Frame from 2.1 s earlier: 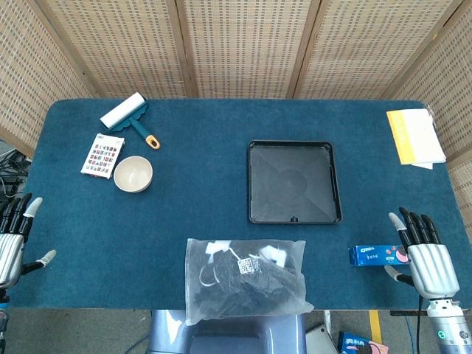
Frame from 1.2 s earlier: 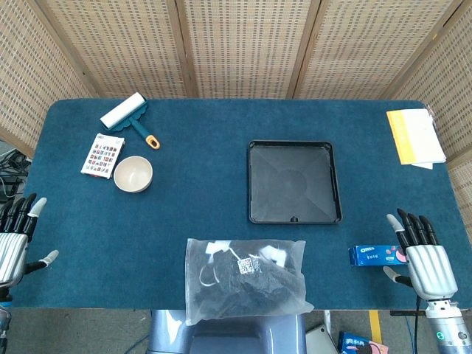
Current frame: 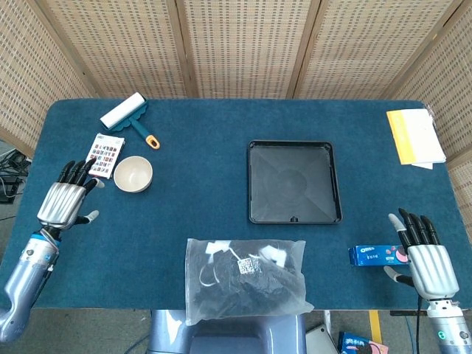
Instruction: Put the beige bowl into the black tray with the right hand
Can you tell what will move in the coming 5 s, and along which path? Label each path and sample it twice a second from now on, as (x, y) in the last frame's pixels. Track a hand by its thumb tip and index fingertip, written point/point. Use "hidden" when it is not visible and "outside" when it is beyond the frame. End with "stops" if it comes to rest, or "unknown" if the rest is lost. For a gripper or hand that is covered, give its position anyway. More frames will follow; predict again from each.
beige bowl: (133, 174) (133, 174) (133, 174) (135, 174) (142, 172) (153, 170) (190, 176) (211, 183) stops
left robot hand: (97, 212)/(103, 185) (108, 204)/(113, 180) (118, 199)/(123, 179) (129, 195)/(133, 179) (134, 192)/(138, 180) (144, 190)/(149, 178) (178, 196)/(185, 183) (200, 203)/(207, 190) (199, 203)/(210, 184) (178, 205)/(192, 169) (116, 207)/(117, 160)
right robot hand: (386, 268)/(391, 215) (388, 267)/(393, 214) (391, 266)/(397, 214) (394, 266)/(401, 214) (395, 266)/(404, 215) (396, 266)/(405, 214) (398, 266)/(407, 214) (399, 265)/(409, 214) (399, 265)/(410, 213) (398, 266)/(409, 214) (395, 266)/(405, 214)

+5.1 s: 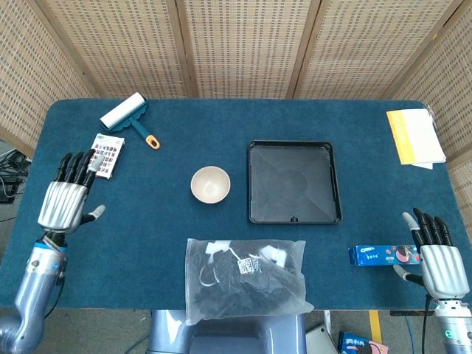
beige bowl: (210, 184) (210, 184) (210, 184) (210, 184) (210, 184) (210, 184) (210, 184) (210, 184) (210, 184) (210, 186) (222, 183)
left robot hand: (103, 208)/(102, 158) (71, 251)/(66, 202) (67, 257)/(61, 209) (66, 255)/(60, 206) (68, 254)/(62, 205) (69, 254)/(64, 205) (69, 254)/(64, 205) (70, 254)/(65, 205) stops
right robot hand: (395, 266)/(404, 214) (376, 249)/(380, 201) (313, 225)/(304, 187) (261, 217)/(248, 186) (238, 217)/(225, 191) (228, 214)/(216, 189) (221, 212)/(211, 189) (218, 210)/(209, 188) (216, 206)/(209, 187) (219, 205)/(214, 188) (220, 203)/(215, 187)

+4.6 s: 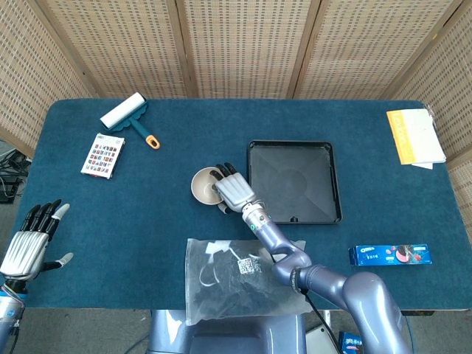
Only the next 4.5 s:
beige bowl: (211, 186) (224, 182) (225, 179) (230, 169) (262, 161) (285, 167) (293, 175) (296, 177) stops
right robot hand: (219, 205)/(214, 188) (220, 203)/(215, 187) (222, 200)/(217, 184) (231, 191)/(225, 174) (262, 183)/(257, 166) (286, 189)/(282, 171) (295, 196)/(291, 177) (300, 202)/(291, 176) (307, 198)/(295, 157) (347, 197)/(347, 147)

